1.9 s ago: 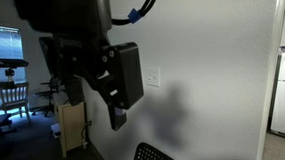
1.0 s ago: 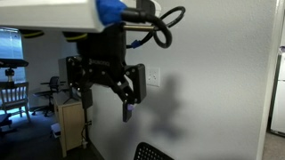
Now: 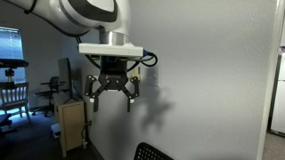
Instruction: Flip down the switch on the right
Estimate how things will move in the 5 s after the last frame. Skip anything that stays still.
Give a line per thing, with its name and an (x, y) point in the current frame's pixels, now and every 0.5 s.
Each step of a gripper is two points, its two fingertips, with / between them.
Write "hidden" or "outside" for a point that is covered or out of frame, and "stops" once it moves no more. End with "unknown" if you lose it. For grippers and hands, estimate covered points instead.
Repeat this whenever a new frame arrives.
gripper: (128, 111)/(98, 111) (134, 109)/(106, 110) (149, 94)/(128, 101) (145, 88)/(130, 97) (145, 79)/(134, 89) (146, 79)/(136, 89) (147, 76)/(138, 87) (148, 73)/(142, 85) (150, 74)/(145, 86) (152, 74)/(147, 85) (153, 79)/(145, 90)

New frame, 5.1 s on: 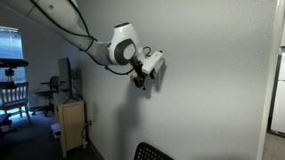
gripper: (152, 79)/(145, 90) (159, 74)/(151, 85) (154, 75)/(145, 85) (153, 78)/(143, 87) (152, 85)/(141, 93) (154, 82)/(143, 90) (155, 75)/(147, 84) (155, 75)/(146, 85) (155, 79)/(145, 87) (155, 79)/(144, 87) (151, 86)/(139, 94)

